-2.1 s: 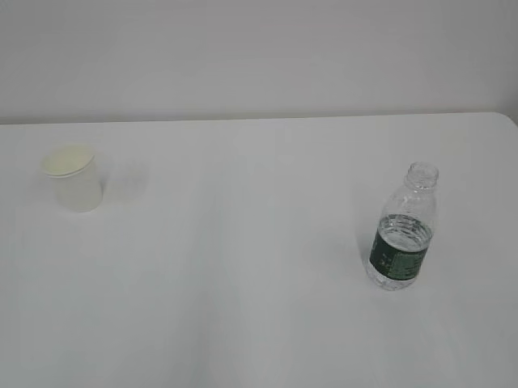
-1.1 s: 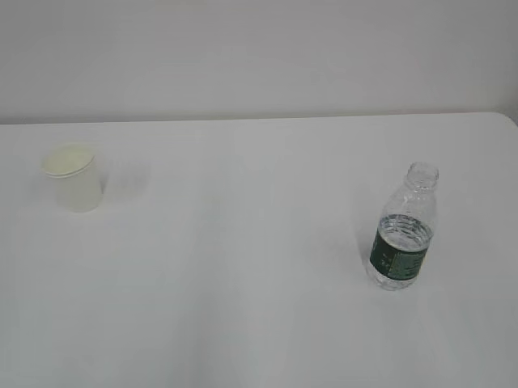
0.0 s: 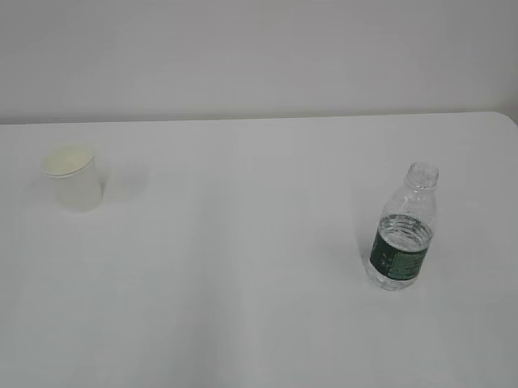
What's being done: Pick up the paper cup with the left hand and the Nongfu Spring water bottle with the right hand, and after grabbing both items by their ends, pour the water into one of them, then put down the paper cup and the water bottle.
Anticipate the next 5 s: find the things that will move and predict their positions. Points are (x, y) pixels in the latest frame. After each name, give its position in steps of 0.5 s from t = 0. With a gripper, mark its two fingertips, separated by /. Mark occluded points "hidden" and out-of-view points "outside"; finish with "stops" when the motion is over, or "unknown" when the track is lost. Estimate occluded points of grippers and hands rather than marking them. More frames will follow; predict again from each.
robot's left gripper: outside outside outside outside outside outside outside outside outside outside outside/(21, 198)
robot's right gripper: outside outside outside outside outside outside outside outside outside outside (488, 199)/outside

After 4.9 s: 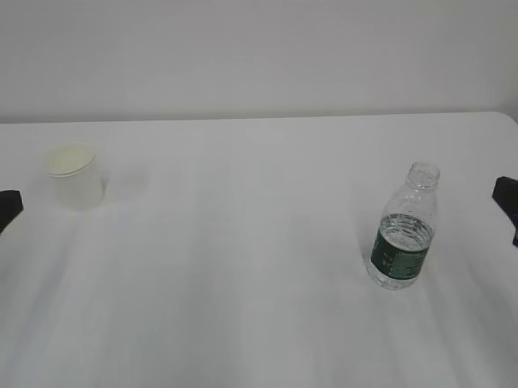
robot's left gripper: outside/(15, 192) outside/(11, 214) outside/(17, 247) outside/(2, 249) outside/(13, 272) outside/(40, 283) (13, 295)/(54, 301) (14, 294)/(55, 300) (16, 294)/(56, 300) (17, 294)/(58, 301) (21, 290)/(62, 297)
robot's right gripper: (496, 189)/outside (473, 233)/(515, 227) (459, 243)/(500, 235) (456, 248)/(496, 239) (456, 247)/(496, 239) (448, 271)/(487, 263) (435, 280)/(482, 265) (425, 288)/(471, 270) (410, 281)/(453, 263) (400, 279)/(442, 261) (390, 266)/(430, 248)

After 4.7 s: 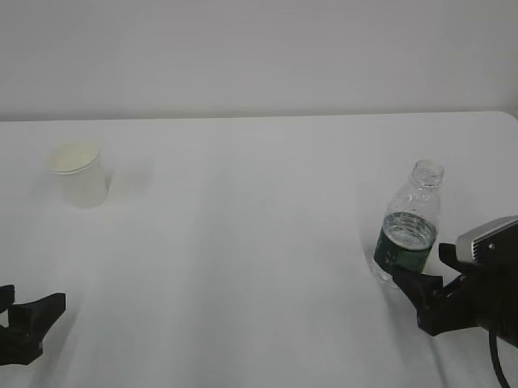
clear water bottle with green label: (408, 227) (408, 227) (408, 227) (408, 227) (407, 227) (406, 226) (408, 223) (420, 197) (432, 184) (445, 171) (444, 173)
robot's left gripper: (18, 293)/(59, 300) (21, 290)/(62, 297) (22, 290)/(62, 297) (22, 290)/(62, 297) (22, 290)/(62, 297) (22, 290)/(62, 297) (22, 290)/(62, 298) (30, 270)/(69, 277) (31, 250)/(71, 257) (38, 253)/(77, 259) (43, 227)/(84, 230)
robot's right gripper: (394, 273)/(434, 255) (387, 264)/(426, 246) (374, 260)/(411, 242) (371, 248)/(407, 230) (371, 248)/(404, 231) (372, 248)/(400, 233) (372, 246)/(400, 233) (381, 219)/(410, 205) (394, 205)/(425, 192) (401, 197)/(433, 183) (399, 202)/(430, 188)

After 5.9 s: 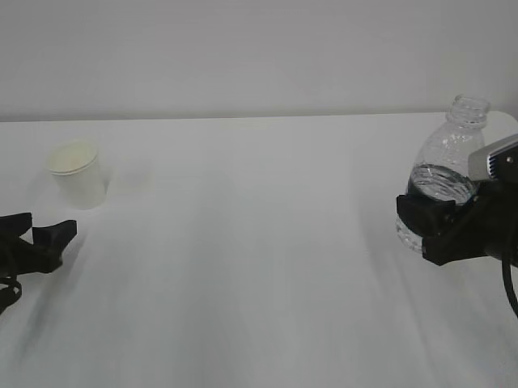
white paper cup: (79, 175) (79, 175) (79, 175) (77, 174) (75, 172) (73, 169) (76, 164) (80, 161) (86, 160) (93, 158) (101, 154)
clear water bottle with green label: (441, 177) (441, 175) (442, 170) (442, 166) stops
robot's left gripper: (37, 219)/(74, 225) (52, 204)/(87, 210) (57, 194)/(92, 200) (56, 183)/(92, 188) (62, 181)/(97, 184) (63, 167)/(98, 171) (70, 162)/(103, 165) (75, 156)/(108, 159) (80, 159)/(110, 162) (92, 161)/(119, 166) (95, 146)/(122, 153)
robot's right gripper: (397, 204)/(428, 190) (397, 202)/(428, 187) (396, 200)/(427, 186) (395, 193)/(426, 179) stops

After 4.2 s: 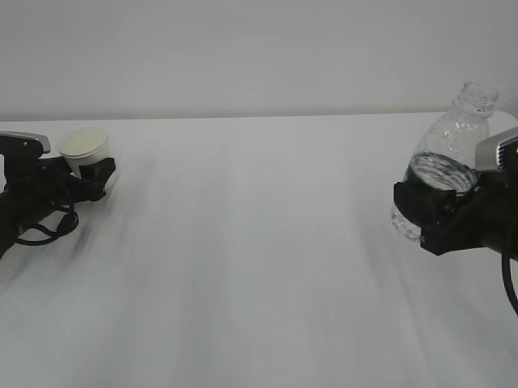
white paper cup: (88, 160) (98, 155) (104, 154) (132, 179) (182, 195) (214, 206) (239, 219) (253, 225) (256, 226) (256, 227) (265, 232)
clear water bottle with green label: (442, 165) (442, 165) (442, 167) (440, 172) (438, 175) (435, 178) (429, 185) (403, 179) (367, 169) (351, 163) (345, 164)
robot's left gripper: (86, 159)/(114, 163) (97, 153)/(124, 159) (104, 149)/(129, 159) (138, 176)/(155, 189) (186, 189)/(202, 206) (220, 202)/(235, 222) (245, 215)/(260, 239) (259, 224)/(273, 251) (259, 224)/(273, 251) (259, 224)/(272, 252) (268, 229)/(281, 259)
robot's right gripper: (395, 192)/(426, 178) (395, 192)/(426, 178) (395, 193)/(426, 180) (395, 199)/(426, 185) (393, 202)/(424, 188) (390, 205)/(420, 189) (387, 216)/(416, 198) (369, 209)/(396, 190) (336, 202)/(358, 181) (328, 196)/(347, 172) (327, 196)/(342, 168)

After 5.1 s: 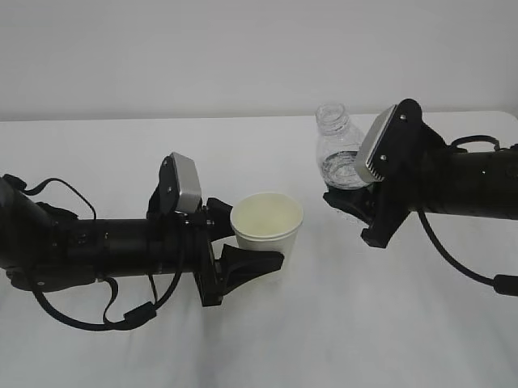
white paper cup: (266, 233) (268, 237) (270, 241) (273, 242) (287, 246) (292, 251) (297, 254) (297, 253) (298, 255) stops
robot's left gripper: (269, 230)/(282, 260) (272, 237)/(283, 268) (273, 238)/(283, 273) (277, 241)/(287, 276) (289, 244)/(299, 279) (295, 248)/(306, 285) (300, 252)/(311, 289) (300, 249)/(311, 285) (300, 251)/(311, 287) (301, 254)/(311, 291) (301, 255)/(311, 292)
robot's right gripper: (327, 197)/(342, 167) (330, 199)/(342, 166) (332, 195)/(343, 162) (336, 190)/(345, 156) (337, 188)/(345, 153) (339, 186)/(344, 150) (340, 186)/(343, 149) (338, 183)/(340, 146) (340, 181)/(341, 144) (342, 179)/(341, 143) (342, 176)/(339, 140)

